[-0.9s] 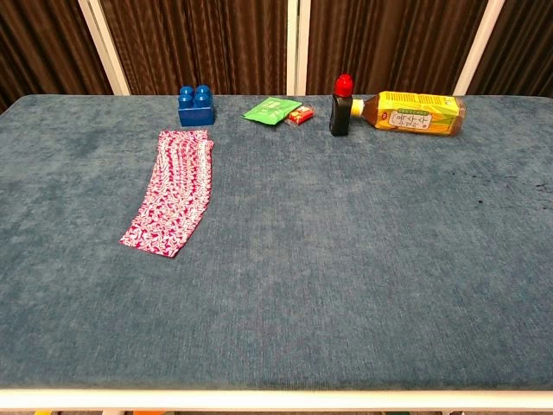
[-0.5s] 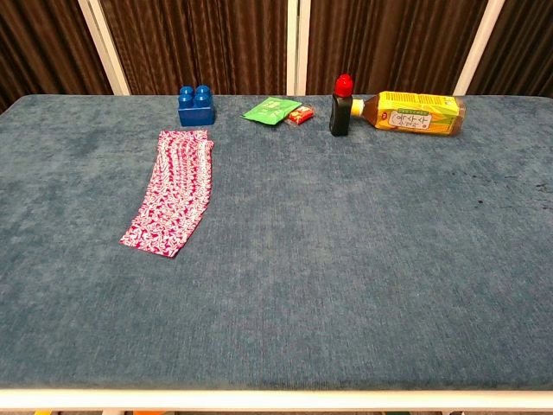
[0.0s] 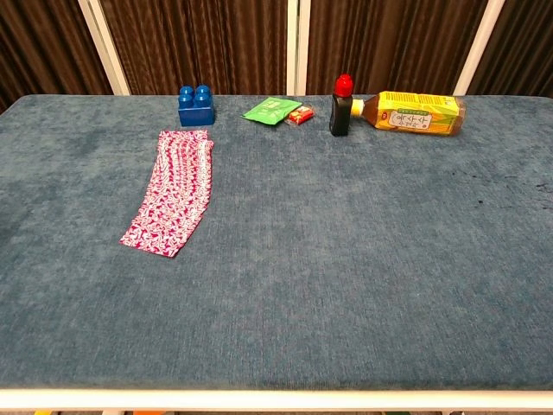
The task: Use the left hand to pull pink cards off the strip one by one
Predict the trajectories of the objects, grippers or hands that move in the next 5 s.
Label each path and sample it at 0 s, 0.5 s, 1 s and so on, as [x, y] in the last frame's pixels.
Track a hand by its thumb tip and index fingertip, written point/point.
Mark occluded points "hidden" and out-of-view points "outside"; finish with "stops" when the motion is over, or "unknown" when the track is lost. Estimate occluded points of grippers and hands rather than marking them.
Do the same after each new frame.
pink patterned card: [156, 235] [156, 235] [156, 235] [156, 235] [144, 234] [113, 235] [71, 231] [43, 226] hidden hidden [38, 225]
left robot hand: outside [12, 255]/[72, 195] [88, 273]/[146, 224] [117, 272]/[169, 231] [111, 274]/[163, 233] [80, 277]/[133, 235] [36, 272]/[90, 230] [25, 248]/[77, 206] [91, 267]/[143, 226] [100, 266]/[150, 229] [105, 283]/[159, 244]

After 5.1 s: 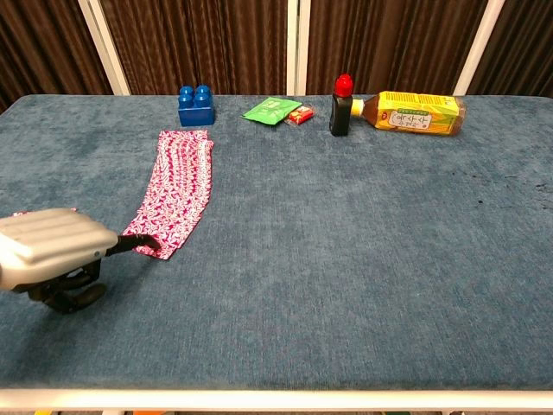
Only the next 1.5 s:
pink patterned card: [153, 237] [156, 238] [158, 247] [162, 276]
left robot hand: [106, 287]/[161, 248] [111, 263]/[162, 222] [102, 285]/[155, 245] [98, 311]/[159, 271]

